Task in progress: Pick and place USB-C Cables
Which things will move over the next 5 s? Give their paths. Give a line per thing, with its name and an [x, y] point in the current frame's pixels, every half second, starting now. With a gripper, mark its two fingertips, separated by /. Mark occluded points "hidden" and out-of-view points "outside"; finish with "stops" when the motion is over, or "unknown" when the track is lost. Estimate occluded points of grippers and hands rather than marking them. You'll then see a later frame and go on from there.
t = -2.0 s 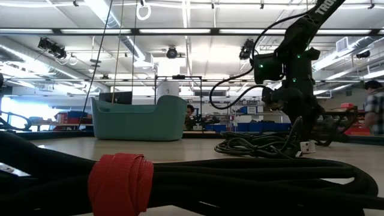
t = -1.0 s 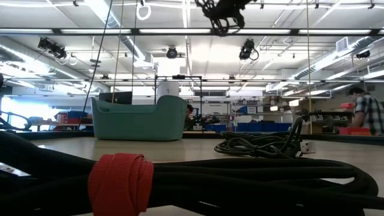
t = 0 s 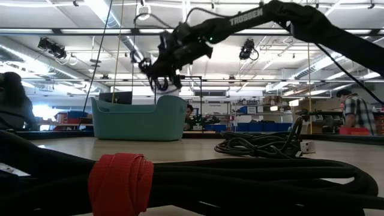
teal plastic basket: [139, 119] [144, 119] [155, 119] [159, 119] stops
loosely coiled black cable: [156, 72] [148, 94] [153, 103] hidden hidden hidden hidden hidden hidden hidden hidden
small bundled black cable: [247, 136] [247, 136] [247, 136] [247, 136] [247, 136] [247, 136] [247, 136] [247, 136] [247, 136] [247, 136] [235, 101]
robot's right gripper: [146, 72]/[147, 73] [148, 97]/[148, 98] [167, 114]/[167, 115] [164, 110]/[166, 114] [182, 69]/[185, 74] [224, 61]/[230, 64] [242, 104]/[249, 106] [234, 120]/[244, 122] [238, 127]/[248, 129] [243, 139]/[252, 141] [247, 129]/[247, 129]

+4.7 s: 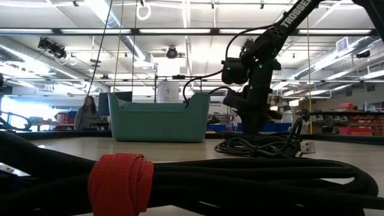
small bundled black cable: [247, 136] [227, 78] [201, 51] [178, 76] [174, 97] [182, 81] [184, 100] [179, 113] hidden hidden hidden
robot's left gripper: outside outside outside outside outside outside outside outside outside [132, 21]/[135, 18] [156, 84]/[156, 85]
robot's right gripper: [247, 140]/[250, 141] [236, 94]/[236, 94] [188, 42]/[188, 43] [180, 88]/[180, 88] [182, 93]/[182, 94] [187, 87]/[187, 87] [192, 106]/[193, 106] [194, 114]/[194, 115] [193, 102]/[193, 104] [188, 32]/[189, 38] outside

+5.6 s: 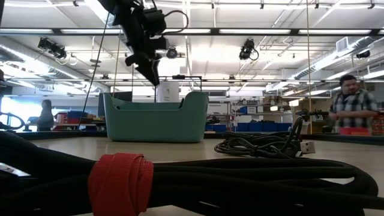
teal plastic basket: [156, 119] [156, 119] [156, 119] [156, 119] [156, 119] [156, 119] [156, 119] [164, 119] [171, 118] [179, 118] [194, 117]
loosely coiled black cable: hidden hidden hidden hidden hidden hidden hidden hidden hidden [207, 112] [224, 110]
long bundled black cable: [262, 141] [262, 141] [262, 141] [262, 141] [262, 141] [262, 141] [262, 141] [271, 142] [281, 142] [291, 143] [319, 144]
robot's left gripper: [160, 83]/[158, 84] [154, 90]/[153, 90] [153, 108]/[152, 109] [164, 87]/[163, 87] [164, 84]/[163, 85] [161, 105]/[158, 106] [159, 111]/[158, 111] [159, 110]/[159, 110] [164, 109]/[164, 109] [170, 107]/[170, 107] [186, 105]/[186, 104]

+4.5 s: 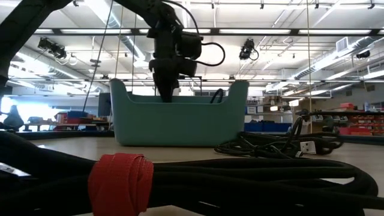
teal plastic basket: [179, 118] [194, 117] [205, 117] stops
loosely coiled black cable: [207, 112] [224, 110] [236, 108] stops
long bundled black cable: [291, 143] [319, 144] [339, 145] [340, 145] [340, 145] [340, 145] [340, 145] [340, 145] [340, 145] [340, 145] [345, 146]
robot's left gripper: [170, 107]/[170, 107] [186, 105]/[186, 104] [186, 105]/[186, 105] [186, 106]/[186, 104] [183, 92]/[183, 89] [163, 22]/[164, 13] outside outside stops
robot's right gripper: outside outside outside outside outside outside outside [298, 30]/[305, 40] [338, 88]/[353, 98] [372, 140]/[380, 149] [378, 157]/[382, 161]

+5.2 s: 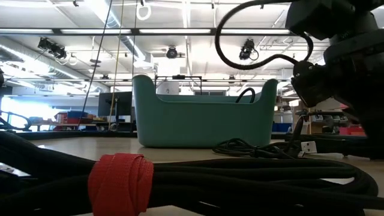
long bundled black cable: [347, 146] [268, 22] [227, 50] [219, 85] [205, 63] [215, 77] [224, 97] [227, 108] hidden hidden hidden
robot's left gripper: outside outside outside outside outside outside outside outside outside outside [82, 36]/[88, 29]
robot's right gripper: [382, 154]/outside [279, 26]/[280, 35] [234, 54]/[235, 59] [230, 97]/[230, 101] [212, 60]/[211, 63] [225, 81]/[225, 83] [239, 105]/[238, 107] [237, 118]/[236, 119] [231, 112]/[230, 116] [227, 108]/[227, 112] [185, 30]/[185, 37]

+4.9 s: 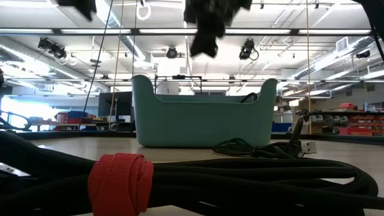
looped black cable: [7, 122] [7, 122] [7, 122] [7, 122] [7, 122] [7, 122] [66, 77] [124, 31] [162, 48] [172, 92] hidden
robot's left gripper: [91, 23]/[96, 15] [46, 71]/[54, 62] outside outside outside outside outside [136, 35]/[137, 33] [177, 48]/[178, 47] [185, 103]/[186, 102] [179, 113]/[179, 113]
robot's right gripper: [192, 50]/[192, 56] outside outside outside outside outside outside outside outside outside outside

